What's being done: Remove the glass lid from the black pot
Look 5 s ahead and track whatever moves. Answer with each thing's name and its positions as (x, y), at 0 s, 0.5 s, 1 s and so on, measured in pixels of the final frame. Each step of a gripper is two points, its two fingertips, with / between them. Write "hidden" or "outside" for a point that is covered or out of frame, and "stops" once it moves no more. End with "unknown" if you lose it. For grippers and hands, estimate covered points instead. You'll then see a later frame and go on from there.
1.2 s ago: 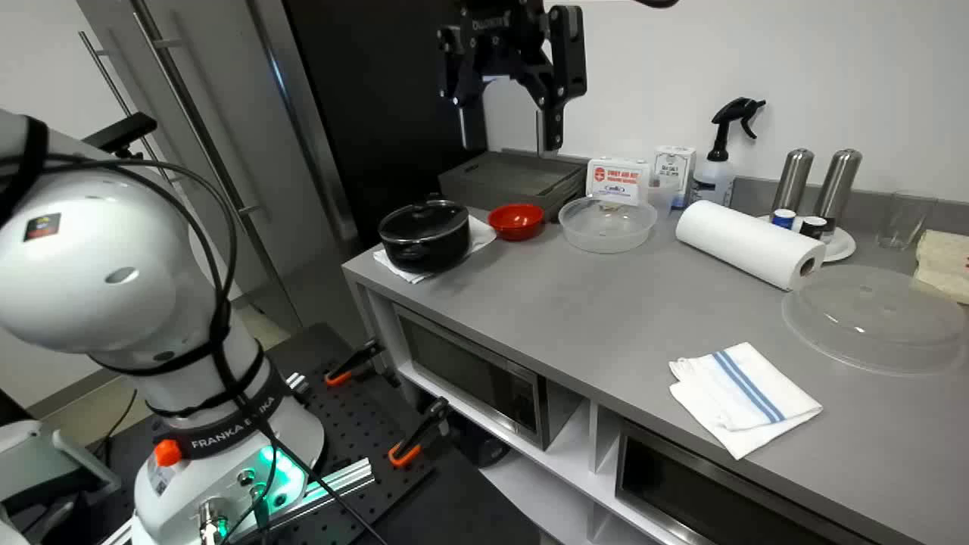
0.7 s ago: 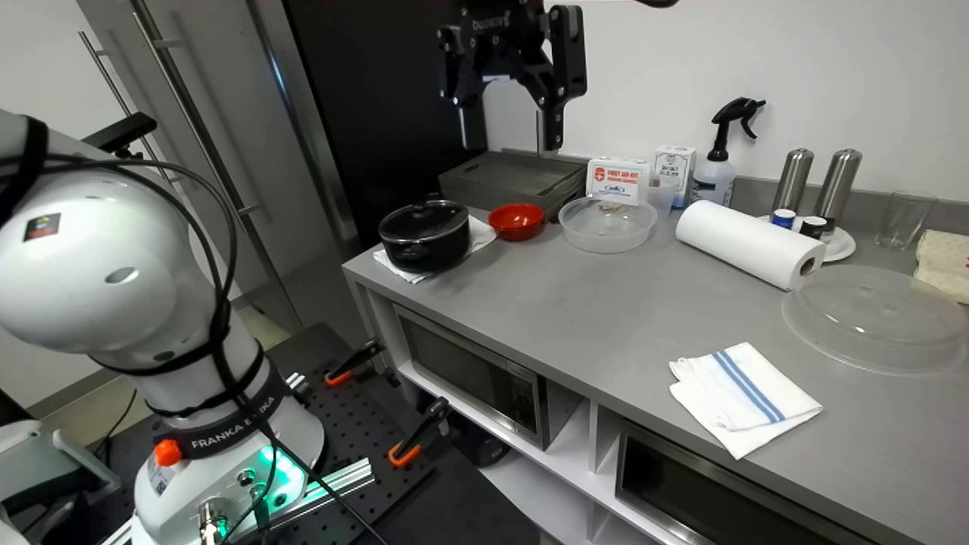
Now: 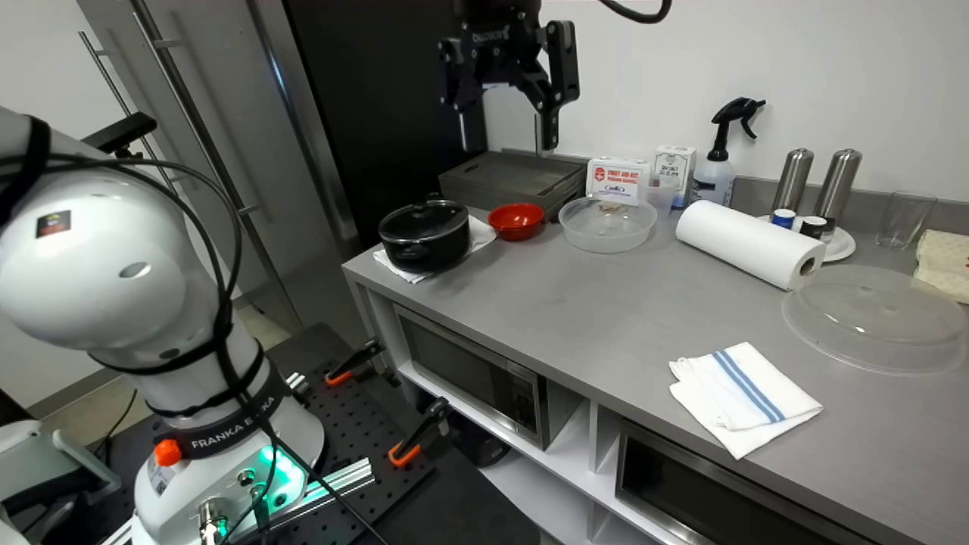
gripper: (550, 154)/(482, 151) (533, 156)/(473, 159) (505, 156)/(454, 166) (478, 162)/(434, 174) (464, 174)/(425, 183) (453, 192)/(417, 199) (432, 202)/(398, 208) (421, 200)/(387, 206) (429, 196)/(397, 202) (437, 202)/(406, 207) (431, 205)/(414, 208)

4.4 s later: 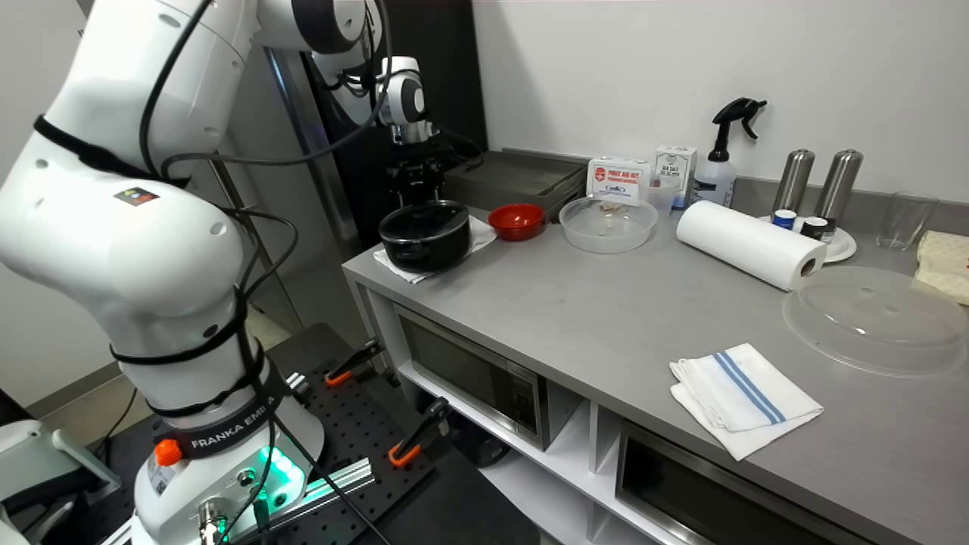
glass lid with black knob: (422, 221) (422, 219) (421, 216) (421, 209) (432, 194) (466, 188) (509, 193) (545, 212) (572, 241) (581, 279) (581, 302)
gripper: (436, 201)/(405, 206) (433, 204)/(413, 208) (430, 205)/(414, 208) (425, 193)/(409, 197) (433, 175)/(417, 179) (473, 169)/(455, 173) (517, 173)/(497, 175) (559, 193)/(537, 192) (584, 224)/(562, 221) (593, 264)/(572, 259) (591, 289)/(570, 285)

